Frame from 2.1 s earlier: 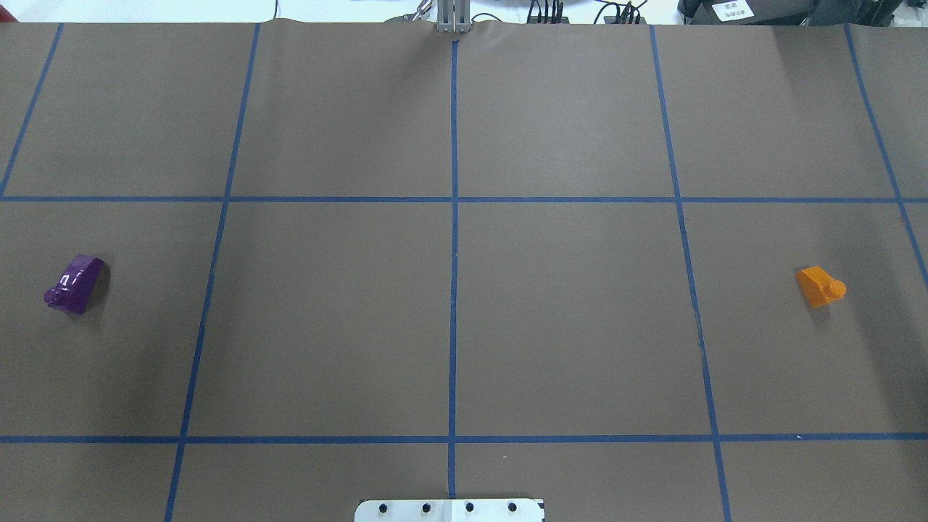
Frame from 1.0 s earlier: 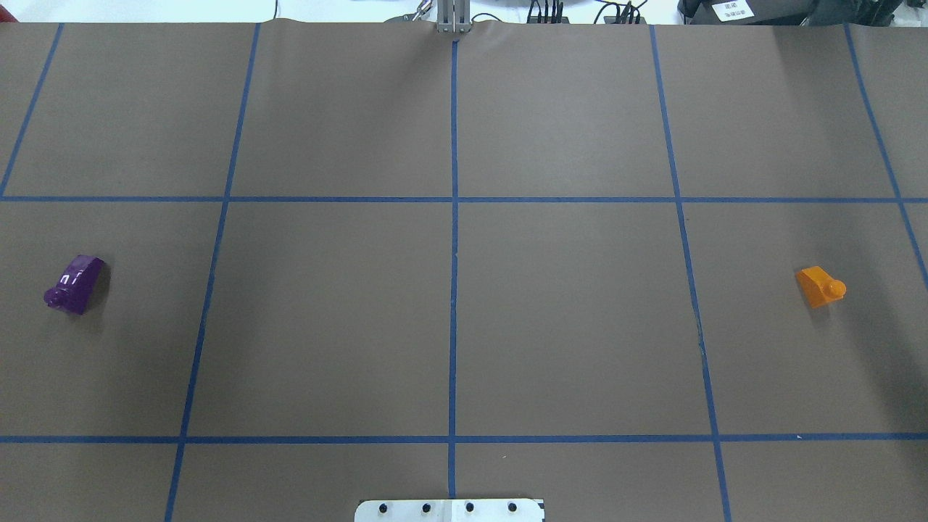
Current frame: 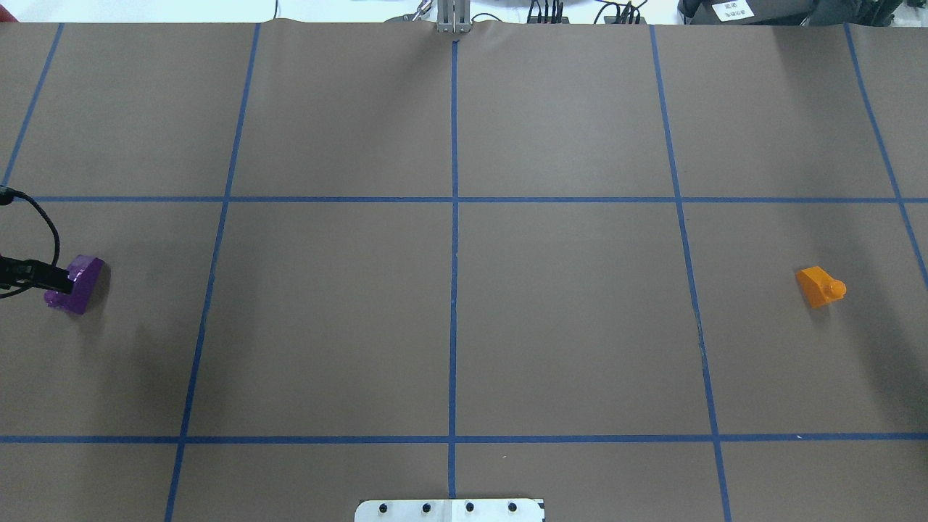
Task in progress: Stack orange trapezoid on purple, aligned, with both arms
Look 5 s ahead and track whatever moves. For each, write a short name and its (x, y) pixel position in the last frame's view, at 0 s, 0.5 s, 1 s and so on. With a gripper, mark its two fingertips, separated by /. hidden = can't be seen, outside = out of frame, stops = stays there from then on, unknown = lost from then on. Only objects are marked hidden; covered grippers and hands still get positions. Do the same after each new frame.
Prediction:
purple trapezoid block: (75, 284) (75, 284) (96, 272) (120, 259) (232, 237) (392, 221) (459, 215) (457, 221) (453, 225) stops
robot's left gripper: (11, 280)/(67, 285) (39, 294)/(93, 300) (58, 297)/(89, 300) (90, 285)/(110, 287) (224, 248)/(243, 254) (382, 233)/(400, 243) (440, 221)/(457, 232) (437, 229)/(453, 240) (433, 234)/(449, 245) (426, 207)/(463, 232) (399, 148)/(448, 173)

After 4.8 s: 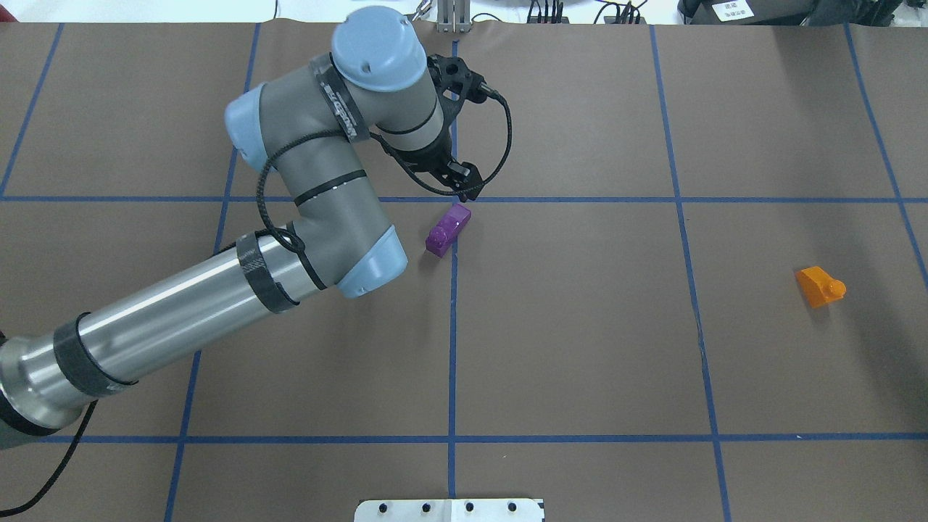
orange trapezoid block: (821, 286) (821, 286) (821, 286) (821, 286) (821, 286) (821, 286) (821, 286) (815, 285) (802, 255) (740, 205) (608, 173)
robot's left gripper: (416, 168)/(463, 195) (366, 139)/(419, 163) (329, 142)/(385, 166) (323, 145)/(379, 169) (323, 146)/(379, 170) (323, 146)/(378, 170) (322, 149)/(377, 173) (321, 150)/(377, 174) (301, 152)/(356, 176) (243, 148)/(297, 173) (181, 142)/(235, 168)
robot's right gripper: outside outside (881, 250)/outside (827, 282)/(878, 275) (806, 290)/(855, 282) (793, 290)/(841, 279) (799, 294)/(841, 285) (806, 293)/(825, 289) (801, 270)/(818, 267) (745, 198)/(764, 197) (602, 172)/(623, 176)

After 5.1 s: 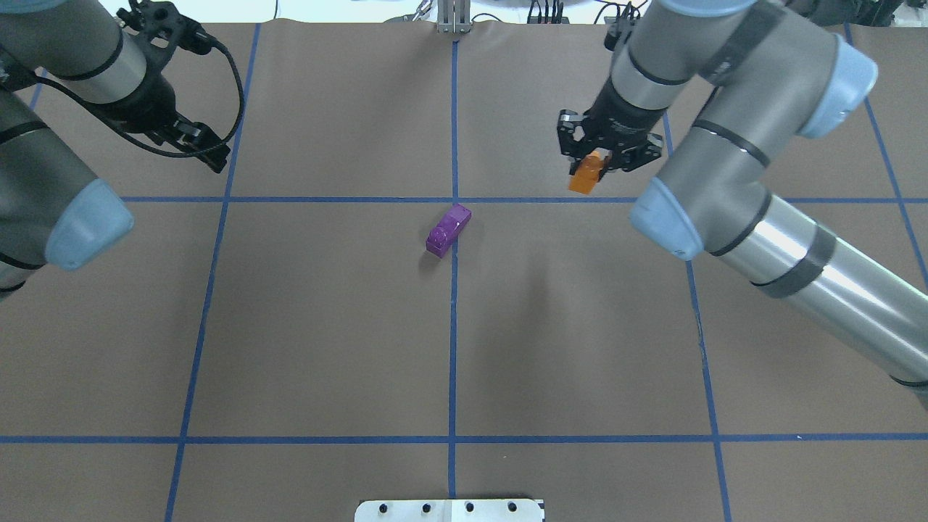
orange trapezoid block: (586, 173) (476, 183) (432, 199) (431, 208) (431, 217) (435, 224) (437, 227) (435, 229) (436, 233) stops
robot's left gripper: (170, 140)/(223, 166) (80, 135)/(134, 162) (39, 147)/(93, 176) stops
robot's right gripper: (581, 171)/(603, 176) (460, 183)/(480, 192) (427, 200)/(444, 212) (429, 218)/(444, 230) (427, 219)/(442, 231) (433, 220)/(448, 232) (433, 223)/(448, 235) (429, 224)/(444, 236) (431, 228)/(446, 240) stops

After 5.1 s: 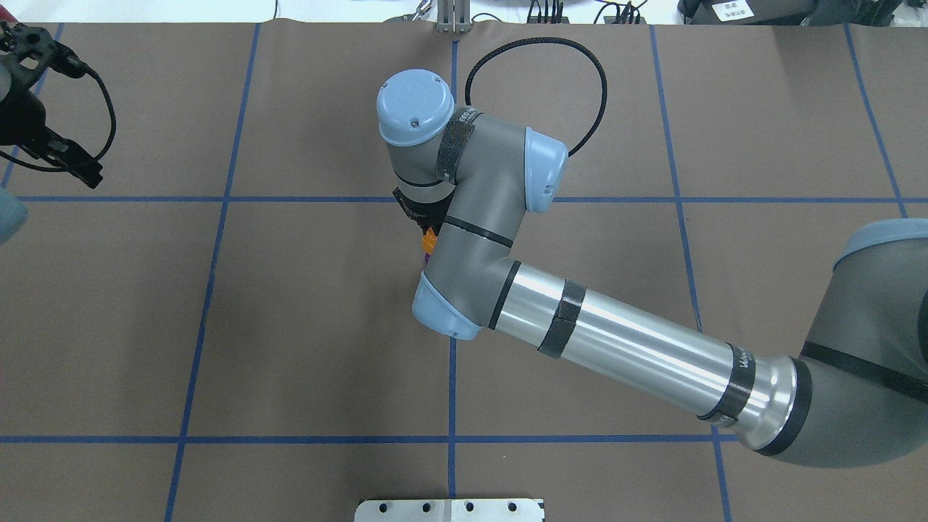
robot's left gripper: (43, 154)/(95, 182) (43, 154)/(95, 182) (42, 156)/(94, 183) (42, 157)/(94, 184) (42, 157)/(94, 184) (42, 157)/(94, 184) (9, 134)/(63, 162) outside outside outside outside
robot's right gripper: (431, 235)/(446, 246) (432, 236)/(448, 247) (433, 236)/(448, 247) (432, 235)/(448, 245) (422, 228)/(450, 245) (414, 201)/(461, 229) (524, 141)/(581, 160) (782, 135)/(840, 141) outside outside outside

